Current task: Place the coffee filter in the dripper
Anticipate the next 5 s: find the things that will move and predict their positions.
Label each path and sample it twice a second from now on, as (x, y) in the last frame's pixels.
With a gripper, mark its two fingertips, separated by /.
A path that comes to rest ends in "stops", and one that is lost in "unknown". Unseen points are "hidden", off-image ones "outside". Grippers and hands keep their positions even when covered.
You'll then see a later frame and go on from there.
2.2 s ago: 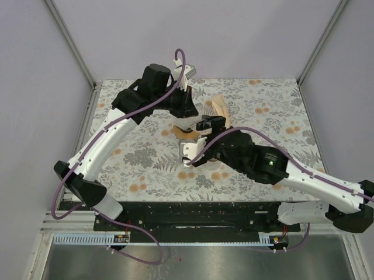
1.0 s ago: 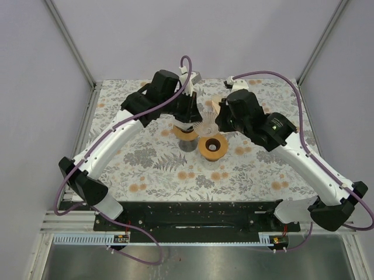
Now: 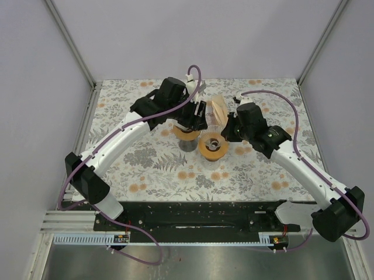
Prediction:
clear ribbed glass dripper: (213, 138) (212, 138) (212, 139) (212, 139) (213, 138) (213, 136) (214, 137) (214, 138) (213, 140) (203, 150) (197, 153)
wooden dripper ring: (213, 146) (212, 146) (212, 146) (212, 146) (213, 144) (213, 142) (214, 143) (214, 143) (213, 145) (203, 154) (197, 157)
robot's left gripper: (197, 122)/(207, 127) (200, 131)/(208, 135) (201, 133)/(206, 136) (203, 136)/(205, 137) (206, 134)/(206, 134) (207, 134)/(207, 134) (207, 135)/(208, 135) (207, 135)/(211, 137) (207, 128)/(216, 134) (190, 105)/(199, 110) (178, 100)/(188, 105)
robot's right gripper: (223, 133)/(223, 133) (221, 135)/(221, 135) (221, 135)/(221, 135) (221, 135)/(221, 135) (222, 135)/(222, 135) (223, 135)/(223, 135) (223, 136)/(223, 136) (224, 136)/(224, 136) (223, 136)/(223, 136) (211, 146)/(211, 146) (203, 153)/(209, 151)

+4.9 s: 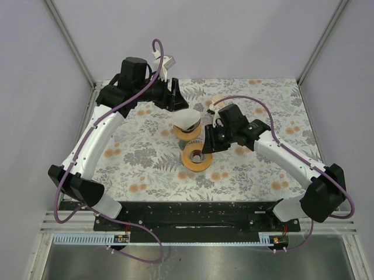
robot's left gripper: (178, 101)/(188, 105) (175, 100)/(186, 104) (154, 99)/(165, 101) (147, 101)/(158, 103) stops
robot's right gripper: (203, 152)/(208, 151) (203, 137)/(214, 134) (228, 120)/(232, 120) (221, 125)/(223, 124) (221, 130)/(222, 129) (219, 126)/(222, 125) (219, 121)/(223, 120) (221, 120)/(221, 120) (223, 119)/(223, 119) (228, 112)/(228, 112) (231, 107)/(231, 107)

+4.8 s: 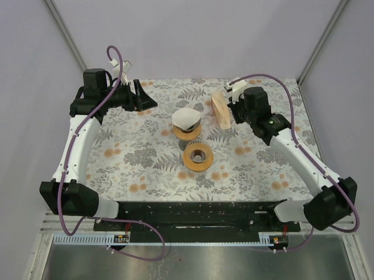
white paper coffee filter: (234, 89) (208, 111) (196, 138) (191, 150) (187, 155) (188, 151) (191, 146) stops
robot's left gripper: (147, 103)/(157, 103) (150, 99)/(159, 102) (159, 103)/(168, 108) (165, 110)/(173, 115) (173, 119)/(181, 125) (177, 125)/(185, 131) (182, 129)/(189, 137) (180, 128)/(189, 136) (187, 132)/(193, 139) (189, 132)/(194, 138) (194, 136)/(197, 140)
robot's right gripper: (234, 110)/(234, 110) (222, 119)/(222, 119) (216, 138)/(216, 138) (213, 143)/(213, 143) (210, 149)/(208, 146) (207, 154)/(201, 141) (200, 157)/(196, 142) (200, 132)/(209, 116) (208, 130)/(218, 125) (203, 139)/(210, 136) (203, 138)/(209, 135)

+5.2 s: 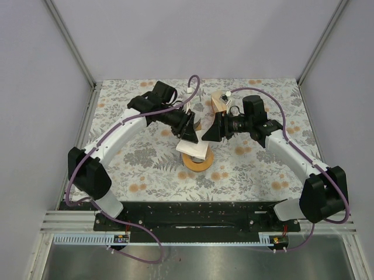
white paper coffee filter: (194, 145) (195, 145) (198, 146) (199, 146) (199, 146) (198, 146) (193, 148) (196, 153) (197, 154) stops
robot's left gripper: (196, 139)/(198, 142) (199, 144)/(199, 144) (197, 156)/(197, 156) (197, 156)/(197, 156) (198, 158)/(198, 158) (194, 140)/(195, 154) (173, 121)/(181, 131) (173, 136)/(182, 142) (175, 137)/(183, 142) (178, 138)/(184, 142) (181, 136)/(186, 139)
robot's right gripper: (202, 138)/(208, 135) (206, 139)/(213, 135) (218, 131)/(222, 129) (208, 148)/(208, 148) (204, 147)/(204, 147) (202, 152)/(202, 152) (195, 154)/(195, 154) (196, 163)/(196, 163) (197, 163)/(197, 163) (198, 164)/(200, 162) (199, 162)/(203, 159)

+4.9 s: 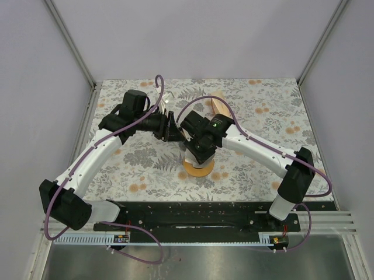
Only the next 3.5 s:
robot's left gripper: (181, 137)/(186, 140) (182, 135)/(187, 139) (183, 130)/(187, 133) (165, 113)/(170, 115) (132, 107)/(144, 108) (116, 126)/(134, 126) (115, 133)/(134, 132) (113, 131)/(132, 129)
robot's right gripper: (199, 162)/(202, 160) (199, 161)/(204, 157) (198, 157)/(203, 152) (197, 137)/(203, 132) (239, 109)/(255, 107) (260, 123)/(280, 129) (262, 127)/(280, 133) (263, 131)/(281, 137)

